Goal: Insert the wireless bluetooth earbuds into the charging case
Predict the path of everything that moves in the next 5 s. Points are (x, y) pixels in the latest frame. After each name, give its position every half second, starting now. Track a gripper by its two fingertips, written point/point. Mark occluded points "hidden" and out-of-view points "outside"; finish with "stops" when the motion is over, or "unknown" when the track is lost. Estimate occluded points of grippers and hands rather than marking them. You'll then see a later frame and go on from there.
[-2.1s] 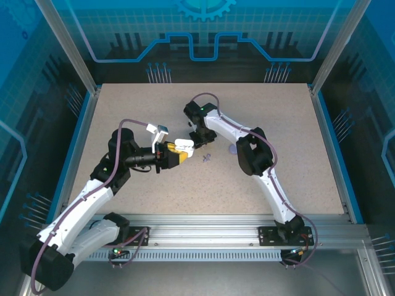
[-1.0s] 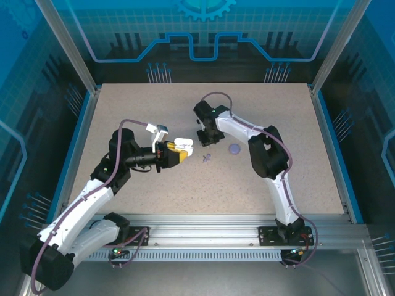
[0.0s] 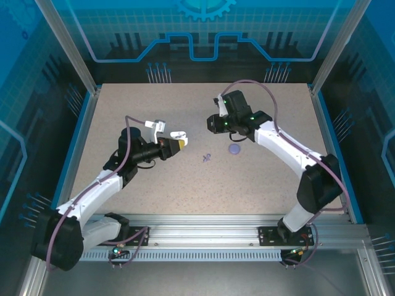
white charging case: (179, 138) (186, 137) (188, 132) (189, 129) (189, 128) hidden hidden hidden hidden hidden (179, 126)
robot's left gripper: (181, 142)/(183, 143) (187, 142)/(190, 142) (193, 136)/(195, 138) (194, 132)/(196, 133) (194, 130)/(196, 133) (195, 130)/(197, 132) (193, 129)/(195, 132) (193, 129)/(195, 132) (193, 129)/(195, 132) (193, 130)/(195, 132) (187, 132)/(190, 134)
robot's right gripper: (209, 124)/(213, 124) (200, 120)/(204, 119) (193, 120)/(197, 119) (189, 122)/(193, 120) (187, 122)/(191, 120) (185, 121)/(189, 120) (184, 121)/(188, 119) (183, 122)/(189, 119) (182, 122)/(189, 119) (185, 122)/(193, 118) (206, 112)/(217, 109)

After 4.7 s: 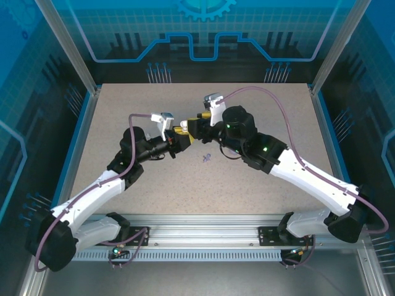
white charging case: (188, 128) (173, 125) (159, 124) (146, 124) (139, 123) (132, 122) hidden hidden hidden hidden hidden
robot's left gripper: (192, 131)/(194, 133) (175, 128)/(178, 131) (153, 124)/(156, 124) (142, 125)/(146, 126) (142, 128)/(146, 128) (132, 122)/(136, 121) (132, 127)/(135, 125) (131, 130)/(134, 128) (134, 135)/(137, 132) (136, 133)/(138, 130) (143, 133)/(146, 130)
robot's right gripper: (189, 120)/(199, 116) (215, 109)/(227, 108) (186, 122)/(195, 120) (151, 130)/(158, 127) (148, 135)/(155, 133) (156, 135)/(164, 134) (181, 117)/(189, 116) (186, 113)/(195, 111) (190, 114)/(199, 112) (192, 112)/(201, 110) (193, 113)/(202, 111)

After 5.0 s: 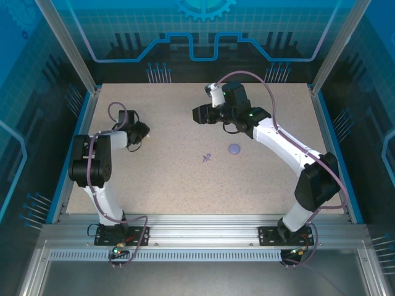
white earbud: (147, 136) (153, 142) (159, 149) (159, 149) (160, 150) (161, 154) (164, 156) (165, 157) hidden hidden hidden
robot's left gripper: (143, 133)/(146, 130) (156, 143)/(158, 141) (150, 132)/(154, 129) (142, 135)/(145, 134) (144, 138)/(147, 137) (145, 138)/(148, 137) stops
robot's right gripper: (193, 113)/(202, 111) (192, 117)/(202, 114) (188, 129)/(197, 127) (161, 143)/(164, 141) (154, 149)/(157, 148) (158, 150)/(161, 149) (163, 150)/(168, 148) (160, 154)/(169, 150) (161, 156)/(171, 153) (174, 157)/(178, 155) (195, 157)/(198, 156)

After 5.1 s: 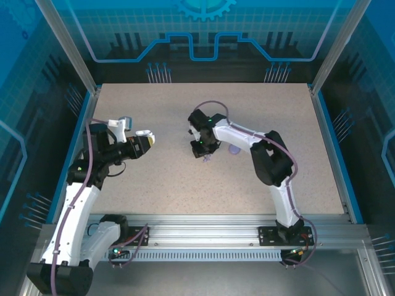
white charging case: (146, 136) (163, 140) (173, 139) stops
white earbud: hidden hidden hidden hidden (220, 171) (220, 172) (208, 179) (207, 180) (207, 180) hidden hidden
robot's left gripper: (148, 141)/(151, 140) (165, 144)/(168, 145) (174, 143)/(177, 144) stops
robot's right gripper: (198, 156)/(201, 155) (209, 152)/(212, 152) (222, 172)/(225, 171) (220, 171)/(229, 169) (224, 169)/(230, 167) (227, 171)/(229, 170) (213, 177)/(216, 176) (208, 176)/(216, 172) (206, 177)/(214, 173) (213, 176)/(216, 174) (214, 173)/(216, 171)

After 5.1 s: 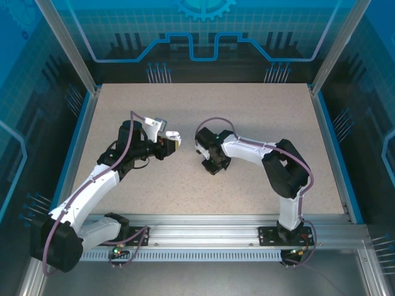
white charging case: (173, 138) (173, 138) (173, 138) (173, 138) (173, 137) (173, 137) (173, 137) (173, 138) (172, 137) (178, 138) (189, 140)
robot's left gripper: (174, 142)/(177, 143) (173, 142)/(176, 144) (173, 142)/(176, 144) (173, 142)/(176, 144) (173, 141)/(176, 143) (173, 141)/(176, 143) (173, 141)/(176, 143) (173, 142)/(176, 143) (173, 142)/(176, 143) (174, 142)/(177, 143) (186, 143)/(188, 146)
robot's right gripper: (213, 170)/(215, 169) (211, 167)/(218, 161) (212, 167)/(222, 161) (209, 170)/(217, 164) (206, 175)/(214, 169) (209, 174)/(218, 165) (205, 174)/(213, 164) (206, 175)/(211, 168) (208, 174)/(211, 170) (214, 169)/(215, 167) (216, 162)/(217, 162)

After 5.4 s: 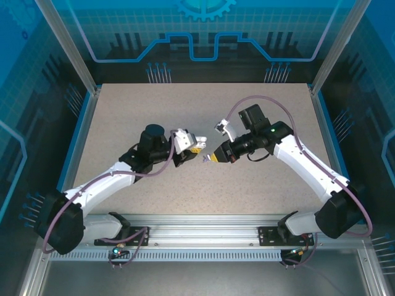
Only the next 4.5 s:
white charging case: (199, 142) (203, 145) (201, 142) (187, 136) (185, 138) (184, 140) (183, 141) stops
white earbud: (210, 158) (209, 154) (214, 154) (217, 169) (218, 170) (219, 170) (220, 171) hidden hidden hidden
robot's left gripper: (198, 144)/(199, 149) (202, 146)/(203, 151) (199, 143)/(201, 148) (187, 140)/(190, 144) (184, 145)/(187, 148) stops
robot's right gripper: (213, 158)/(214, 157) (212, 153)/(212, 153) (218, 153)/(219, 153) (220, 167)/(220, 167) (221, 167)/(225, 167) (230, 167)/(235, 167) (226, 173)/(229, 172) (213, 177)/(217, 176) (214, 172)/(223, 166) (213, 173)/(219, 167)

